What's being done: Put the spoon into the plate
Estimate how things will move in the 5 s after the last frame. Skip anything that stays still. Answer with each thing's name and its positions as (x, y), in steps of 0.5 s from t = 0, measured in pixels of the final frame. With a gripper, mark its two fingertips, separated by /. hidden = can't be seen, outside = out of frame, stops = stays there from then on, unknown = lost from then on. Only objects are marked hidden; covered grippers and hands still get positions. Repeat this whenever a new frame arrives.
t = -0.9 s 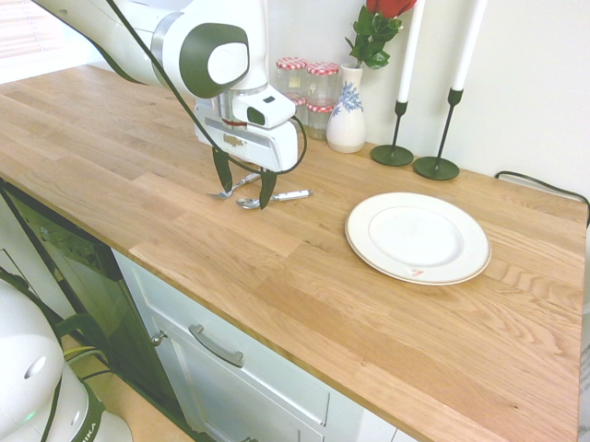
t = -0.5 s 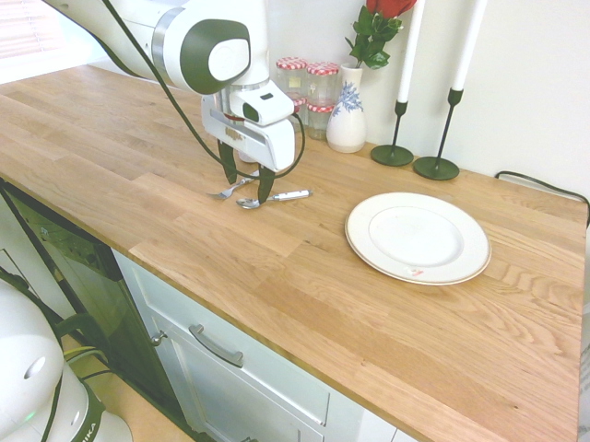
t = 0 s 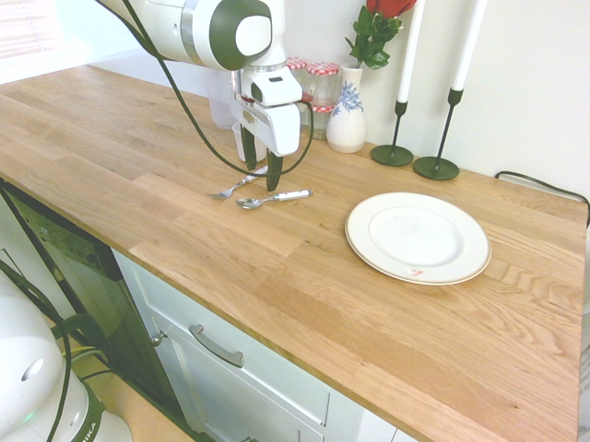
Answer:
metal spoon with white handle: (274, 199) (274, 199) (274, 199) (274, 199) (274, 199) (269, 195) (267, 193) (274, 179) (305, 181) (357, 201) (393, 216)
gripper: (273, 188)/(256, 168) (283, 197)/(272, 177) (290, 203)/(279, 182) (293, 204)/(281, 184) (292, 201)/(282, 184) (284, 194)/(280, 188) (282, 190)/(281, 189) (288, 169)/(288, 168) (320, 176)/(319, 175) (378, 196)/(377, 195) (425, 213)/(424, 212)

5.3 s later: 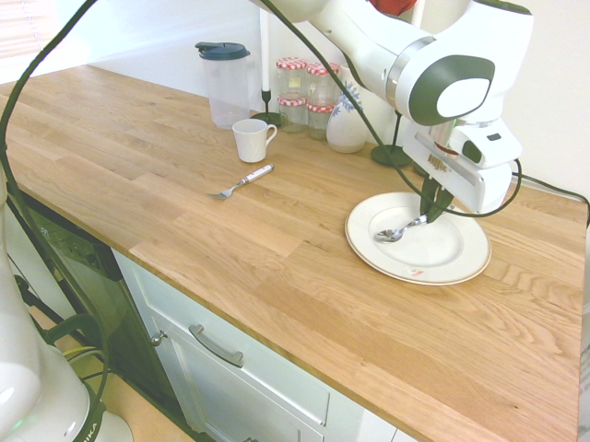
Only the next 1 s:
metal spoon with white handle: (413, 224) (410, 226) (404, 232)

